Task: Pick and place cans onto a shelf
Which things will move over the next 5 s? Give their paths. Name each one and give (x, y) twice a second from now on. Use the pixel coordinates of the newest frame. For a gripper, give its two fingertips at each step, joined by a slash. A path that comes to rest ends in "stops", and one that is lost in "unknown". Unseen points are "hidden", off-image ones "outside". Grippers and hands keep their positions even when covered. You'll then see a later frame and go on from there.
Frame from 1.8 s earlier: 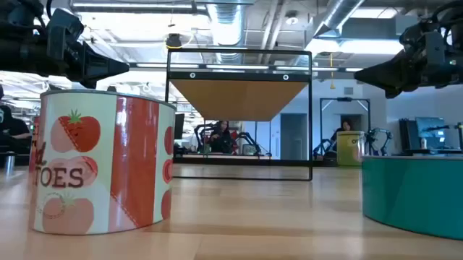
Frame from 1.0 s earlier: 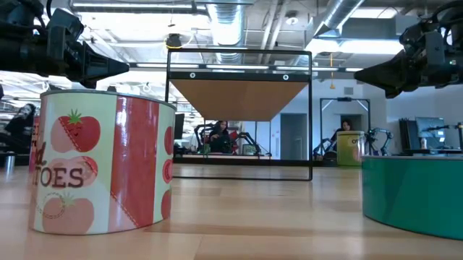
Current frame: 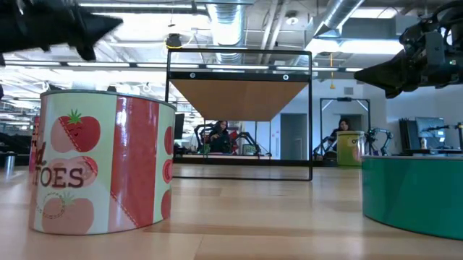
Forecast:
robot's left gripper: (122, 19)/(122, 19) (119, 19)/(119, 19) (149, 40)/(149, 40) (138, 82)/(138, 82) (102, 55)/(102, 55) outside outside outside outside outside outside

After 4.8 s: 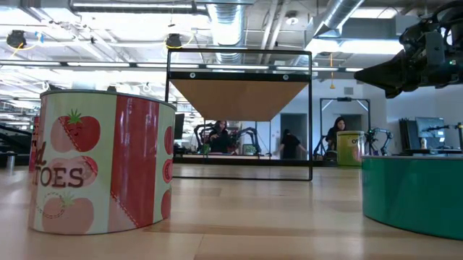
blue and yellow carrots can: hidden hidden hidden (7, 122) (11, 123) (12, 123) (18, 126) (27, 128) (62, 98) (199, 5) (215, 20)
robot's left gripper: outside outside (69, 14)/(69, 13) outside outside outside (22, 80)/(13, 73) (32, 84)/(28, 81) (61, 37)/(61, 37) outside outside

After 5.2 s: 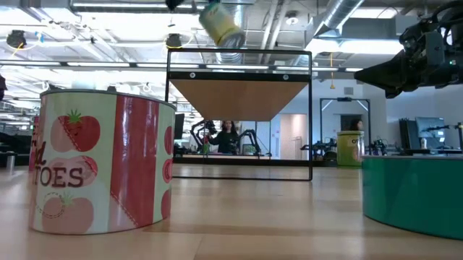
robot's left gripper: (219, 5)/(219, 5) (218, 57)/(218, 57) (225, 75)/(225, 75) (224, 75)/(224, 75) (225, 75)/(225, 75) (223, 76)/(224, 75) (228, 55)/(229, 55) (219, 47)/(219, 47) (191, 58)/(191, 58) (177, 63)/(177, 63) (173, 72)/(173, 72)
robot's right gripper: (354, 78)/(353, 80) (354, 79)/(353, 80) (354, 79)/(353, 80) (354, 79)/(353, 80) (354, 79)/(353, 80) (354, 79)/(353, 80) (354, 79)/(353, 80) (354, 79)/(353, 80) (354, 79)/(353, 80) (354, 79)/(353, 80) (355, 56)/(354, 58)

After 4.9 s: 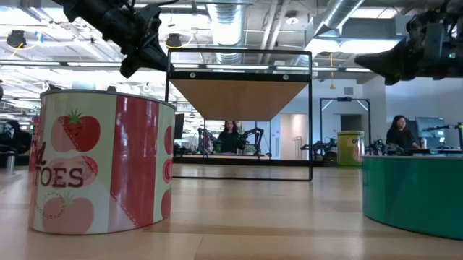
pink can: (51, 144) (51, 144) (51, 144) (51, 144) (51, 144) hidden hidden (188, 47) (213, 74) (213, 79) (213, 83)
robot's left gripper: (173, 71)/(173, 71) (148, 78)/(148, 78) (78, 85)/(78, 85) (64, 104)/(66, 105) (57, 124)/(59, 126) (59, 123)/(59, 124) (123, 39)/(123, 39) (184, 30)/(184, 30) (212, 62)/(212, 62) (213, 70)/(213, 70) (214, 71)/(214, 71)
robot's right gripper: (354, 59)/(353, 60) (354, 55)/(353, 58) (353, 61)/(352, 62) (353, 61)/(352, 62) (352, 64)/(352, 65) (352, 68)/(352, 69) (351, 77)/(351, 78) stops

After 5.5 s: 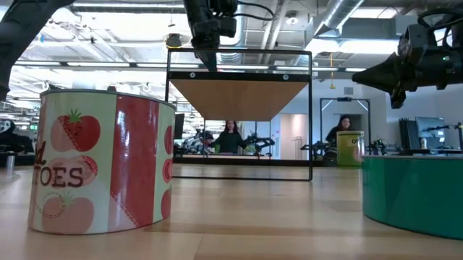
robot's left gripper: (214, 75)/(214, 75) (217, 76)/(217, 75) (215, 75)/(215, 74) (218, 72)/(218, 70) (218, 72)/(218, 71) (216, 73)/(216, 72) (217, 78)/(217, 78) (216, 77)/(216, 77) (216, 76)/(216, 75) (216, 74)/(217, 72) (222, 56)/(222, 54)

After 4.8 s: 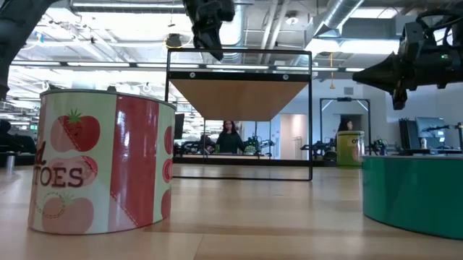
robot's left gripper: (220, 60)/(221, 58) (222, 54)/(223, 52) (250, 17)/(250, 17) (283, 1)/(283, 0) (233, 4)/(233, 4) (144, 79)/(144, 79) (122, 117)/(124, 117) (124, 112)/(125, 112) (154, 67)/(154, 67) (152, 52)/(152, 52) (143, 53)/(143, 53)
robot's right gripper: (352, 75)/(352, 76) (352, 75)/(352, 76) (352, 75)/(352, 76) (354, 70)/(354, 70) (354, 67)/(354, 67) (343, 64)/(343, 64) (341, 62)/(341, 62) (350, 62)/(350, 63) (393, 76)/(393, 76) (462, 73)/(462, 73) (432, 2)/(431, 3)

